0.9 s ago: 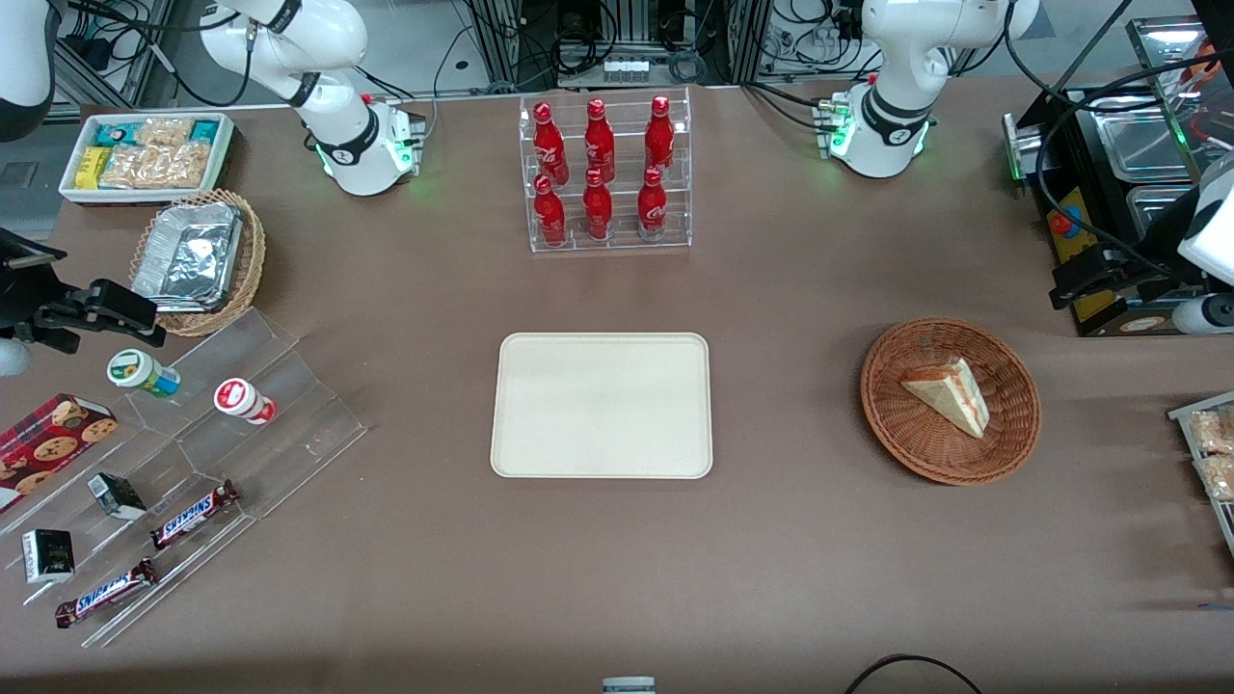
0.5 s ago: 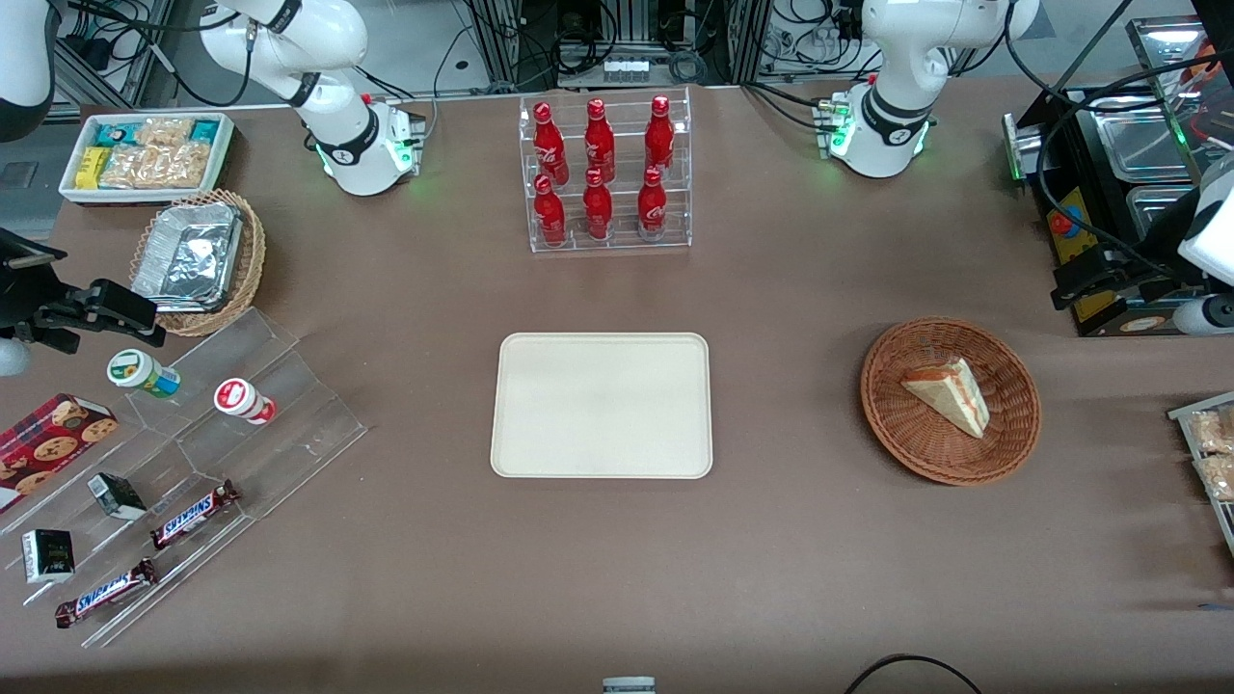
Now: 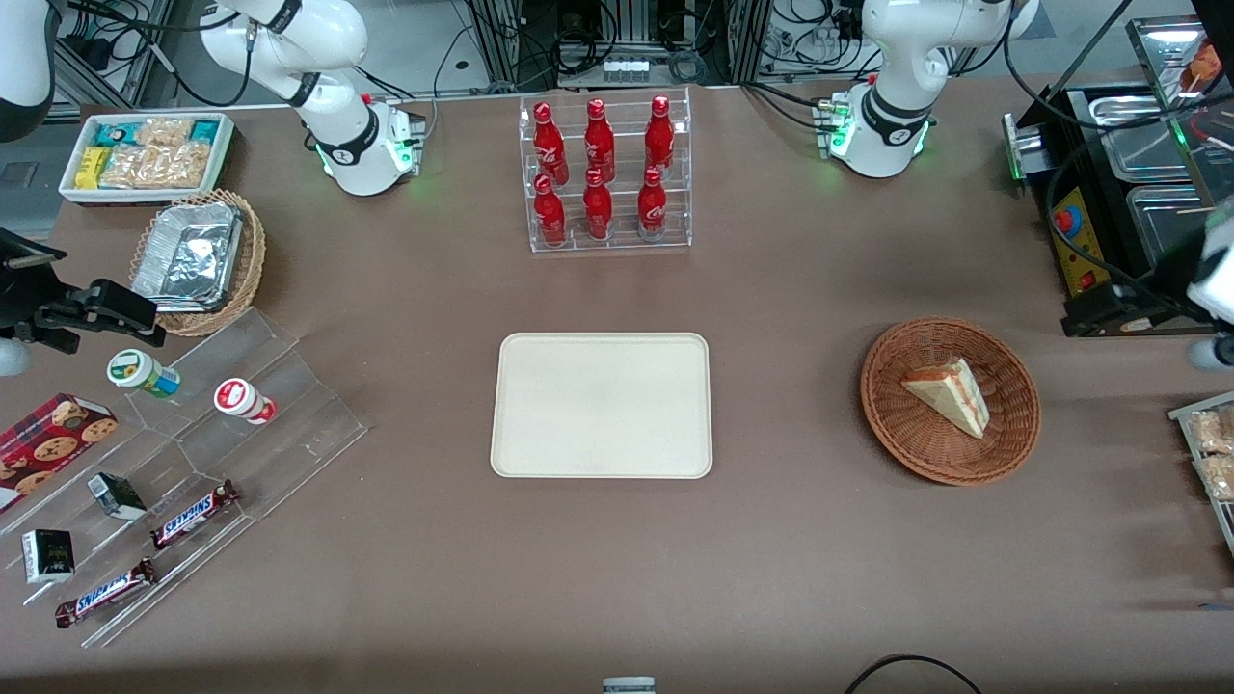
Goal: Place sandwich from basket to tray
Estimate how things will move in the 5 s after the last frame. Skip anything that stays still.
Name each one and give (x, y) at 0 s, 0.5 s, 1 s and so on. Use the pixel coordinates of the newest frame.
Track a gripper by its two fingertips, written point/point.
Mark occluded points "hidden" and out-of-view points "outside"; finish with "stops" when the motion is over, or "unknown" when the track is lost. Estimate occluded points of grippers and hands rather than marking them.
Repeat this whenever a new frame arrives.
triangular sandwich: (949, 395) (949, 395) (949, 395) (949, 395) (949, 395) (949, 395) (929, 388) (867, 383) (769, 388) (700, 394) (665, 397)
gripper: (1070, 330)/(1148, 319) (1070, 395)/(1132, 372) (1014, 417)/(1052, 378) (974, 414)/(1004, 374) (953, 412)/(982, 373) (938, 402)/(961, 371) (932, 385)/(944, 372) (862, 366)/(870, 361) (760, 363)/(769, 361) (686, 377)/(696, 377) (669, 380)/(679, 381)

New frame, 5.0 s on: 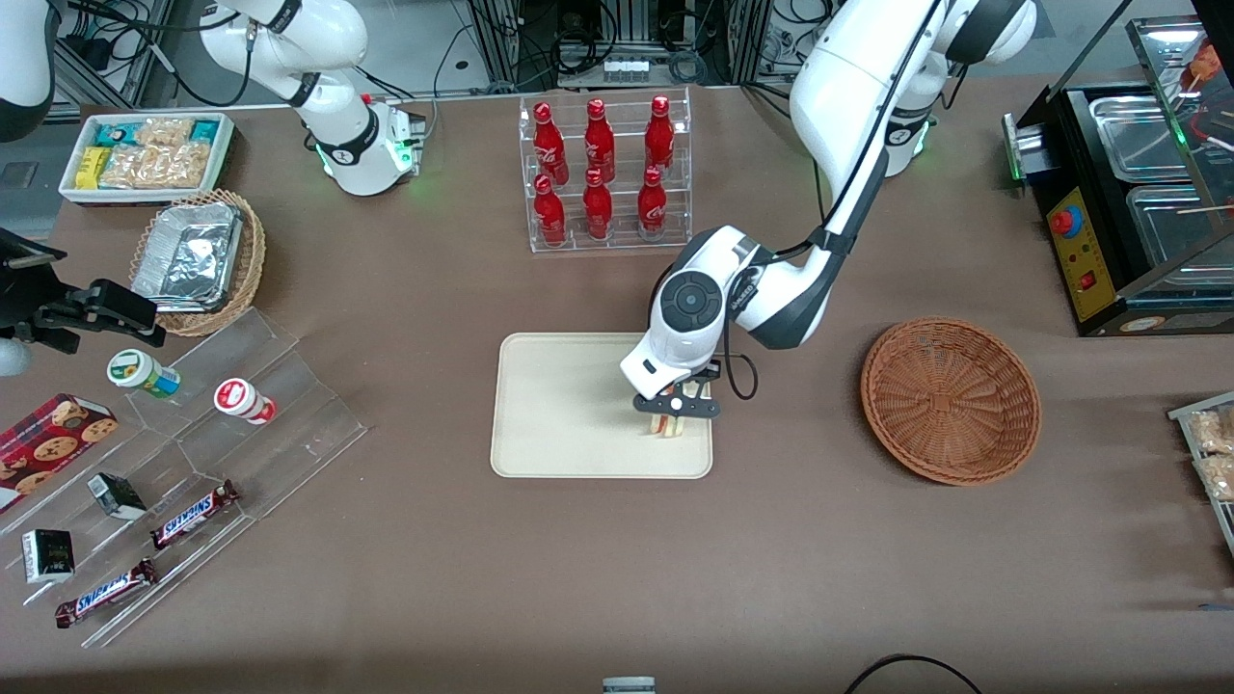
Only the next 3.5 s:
gripper: (669, 380)/(679, 381) (660, 388)/(670, 388) (651, 386)/(665, 386) (632, 384)/(676, 385) (677, 398)/(733, 391) (821, 387)/(886, 382) (941, 348)/(1007, 338) (993, 289)/(1070, 286)

